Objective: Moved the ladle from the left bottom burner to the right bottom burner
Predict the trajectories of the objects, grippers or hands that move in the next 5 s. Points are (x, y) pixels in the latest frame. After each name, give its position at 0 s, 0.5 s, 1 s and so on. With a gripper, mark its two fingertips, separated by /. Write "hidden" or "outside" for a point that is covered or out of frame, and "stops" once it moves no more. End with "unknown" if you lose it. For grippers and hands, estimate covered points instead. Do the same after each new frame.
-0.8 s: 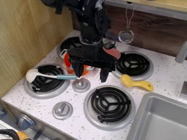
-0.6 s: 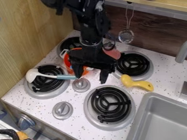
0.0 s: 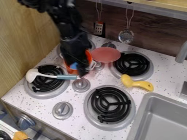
white ladle with teal handle: (50, 76) (50, 76) (50, 76) (50, 76) (50, 76) (48, 79) (51, 77) (66, 68) (94, 69) (111, 74) (107, 86)
black robot gripper: (69, 66)/(83, 76) (65, 63)/(72, 75) (63, 68)/(68, 80) (61, 73)/(66, 84) (63, 79)/(65, 82) (63, 79)/(65, 83) (67, 76)/(69, 80) (84, 69)/(84, 72) (112, 68)/(112, 72) (127, 73)/(128, 77) (125, 87)/(126, 91)

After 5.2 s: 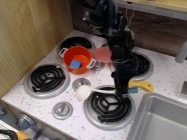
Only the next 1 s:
white ladle with teal handle: (104, 92) (102, 96) (101, 100)
black robot gripper: (122, 94)/(123, 98) (117, 87)/(122, 97) (113, 81)/(122, 96)

